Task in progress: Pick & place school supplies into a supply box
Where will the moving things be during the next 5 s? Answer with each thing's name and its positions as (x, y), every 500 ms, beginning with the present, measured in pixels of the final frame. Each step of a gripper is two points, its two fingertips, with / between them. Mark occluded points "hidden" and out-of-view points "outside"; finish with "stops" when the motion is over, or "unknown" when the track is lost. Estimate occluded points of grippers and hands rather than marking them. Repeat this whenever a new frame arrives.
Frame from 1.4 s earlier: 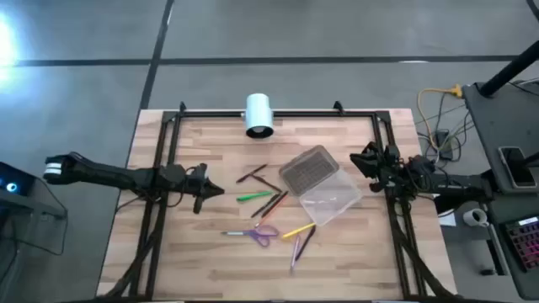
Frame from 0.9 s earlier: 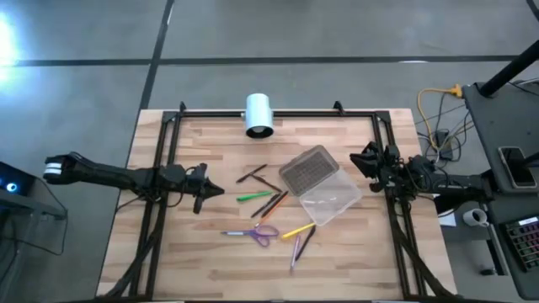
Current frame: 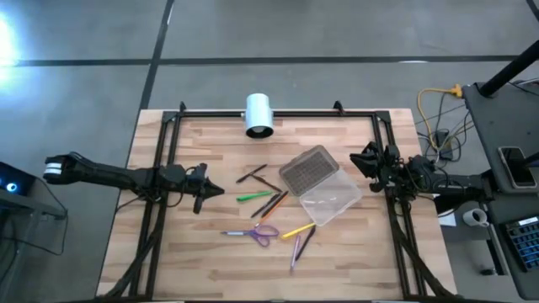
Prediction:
robot's left gripper: (224, 192)/(224, 192) (224, 192)/(224, 192) (224, 192)/(224, 192) (224, 192)/(224, 192) (224, 192)/(224, 192) (224, 192)/(224, 192) (222, 174)/(222, 175) (217, 157)/(217, 157) (238, 167)/(238, 167) (238, 176)/(240, 180) (245, 170)/(249, 176)
robot's right gripper: (350, 157)/(350, 155) (350, 157)/(350, 155) (350, 157)/(350, 155) (350, 157)/(350, 155) (350, 157)/(350, 155) (350, 156)/(350, 154) (353, 154)/(353, 152) (362, 145)/(361, 145) (352, 142)/(351, 142) (340, 155)/(345, 154) (347, 156)/(355, 154)

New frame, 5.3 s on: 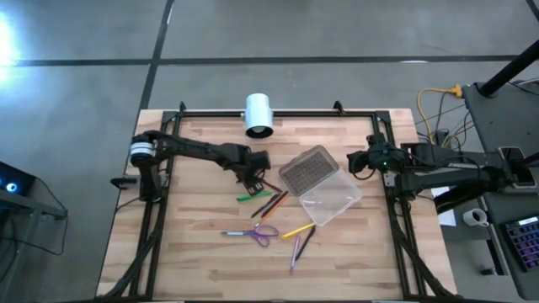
robot's left gripper: (248, 175)/(252, 181) (244, 175)/(247, 181) (244, 173)/(245, 174) (243, 164)/(246, 170) (245, 207)/(243, 218) (267, 230)/(265, 240) (264, 243)/(264, 250) (267, 242)/(266, 248) (266, 246)/(265, 252) (266, 241)/(265, 247) (268, 242)/(268, 243)
robot's right gripper: (347, 156)/(354, 154) (347, 156)/(354, 154) (347, 156)/(354, 154) (347, 159)/(353, 156) (345, 166)/(351, 162) (349, 171)/(355, 165) (346, 175)/(352, 169) stops

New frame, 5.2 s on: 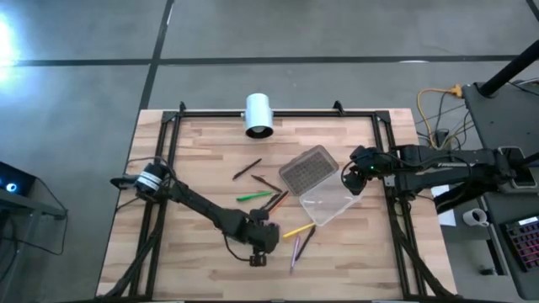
purple scissors: (257, 234) (263, 227) (276, 234) (271, 200) (270, 184) (264, 181) (261, 178) (258, 176) (262, 174) (280, 173) (313, 183)
robot's left gripper: (270, 243)/(270, 243) (278, 238)/(278, 238) (283, 228)/(283, 228) (266, 188)/(266, 188) (264, 179)/(264, 179) (250, 174)/(250, 174) (248, 172)/(248, 172) (248, 172)/(248, 172) (252, 168)/(252, 168) (260, 166)/(257, 170) (266, 172)/(265, 175)
robot's right gripper: (344, 177)/(349, 171) (343, 176)/(347, 171) (333, 189)/(334, 184) (307, 182)/(306, 177) (282, 175)/(283, 169) (275, 168)/(275, 162) (264, 169)/(260, 163) (260, 165)/(257, 161) (259, 160)/(259, 160) (276, 157)/(276, 157) (325, 174)/(325, 174)

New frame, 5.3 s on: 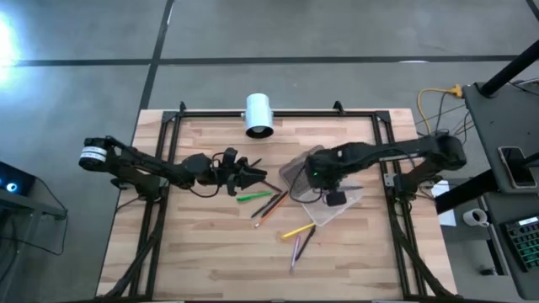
purple scissors: (333, 189) (327, 199) stops
slim black pen: (247, 169) (247, 169) (247, 169) (247, 169) (247, 169) (247, 169) (247, 169) (247, 169) (247, 168) (249, 165) (281, 169)
robot's left gripper: (267, 173)/(265, 176) (267, 172)/(266, 175) (267, 172)/(266, 175) (267, 175)/(267, 178) (248, 167)/(253, 172) (241, 164)/(249, 172) (241, 165)/(247, 174) (241, 169)/(244, 174) (243, 170)/(244, 171) (248, 167)/(248, 167) (278, 172)/(279, 172)
robot's right gripper: (321, 186)/(321, 186) (311, 197)/(311, 197) (316, 199)/(316, 198) (313, 194)/(311, 186) (324, 187)/(324, 177) (326, 186)/(326, 176) (327, 183)/(329, 173) (326, 181)/(329, 171) (326, 180)/(329, 171) (327, 180)/(330, 171) (344, 164)/(349, 156)

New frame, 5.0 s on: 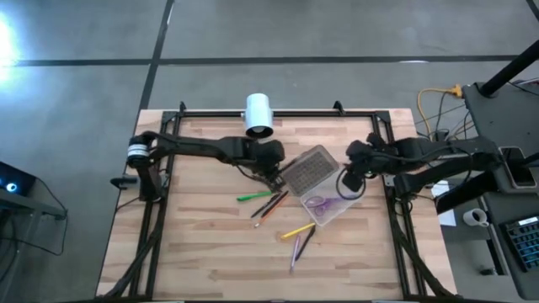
purple scissors: (328, 202) (328, 202) (326, 202) (319, 201) (314, 200) stops
slim black pen: (281, 169) (305, 185) (321, 196) stops
robot's left gripper: (278, 172)/(279, 172) (318, 182)/(318, 183) (312, 195)/(314, 197) (300, 189)/(305, 197) (273, 179)/(277, 189) (262, 177)/(263, 187) (266, 180)/(264, 190) (273, 178)/(271, 187) (267, 184)/(266, 188) (264, 188)/(264, 188) (284, 186)/(284, 187)
robot's right gripper: (344, 164)/(349, 156) (353, 153)/(359, 147) (355, 151)/(361, 145) (355, 152)/(360, 145) (354, 154)/(359, 147) (344, 171)/(348, 164) (340, 174)/(344, 166) (338, 174)/(342, 167) (337, 174)/(341, 167) (335, 173)/(339, 166) (333, 170)/(338, 163)

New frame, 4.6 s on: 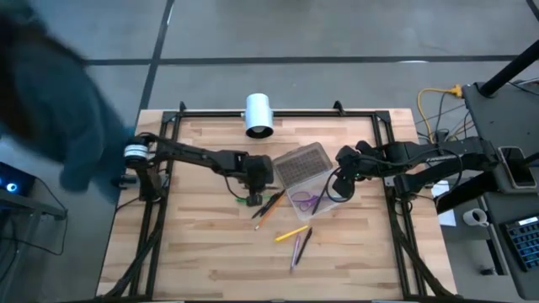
dark red pen: (263, 184) (280, 180) (297, 181) (312, 183) stops
robot's left gripper: (265, 188)/(265, 188) (293, 184)/(293, 185) (322, 191)/(322, 192) (315, 183)/(316, 184) (315, 176)/(317, 180) (305, 182)/(307, 188) (296, 183)/(298, 188) (272, 181)/(275, 187) (250, 189)/(253, 196) stops
robot's right gripper: (335, 173)/(339, 166) (333, 170)/(338, 163) (339, 160)/(343, 154) (339, 160)/(344, 154) (337, 162)/(341, 156) (337, 163)/(341, 156) (337, 163)/(341, 157) (336, 167)/(340, 160) (331, 175)/(335, 165) (332, 197)/(334, 186) (333, 239)/(326, 228)

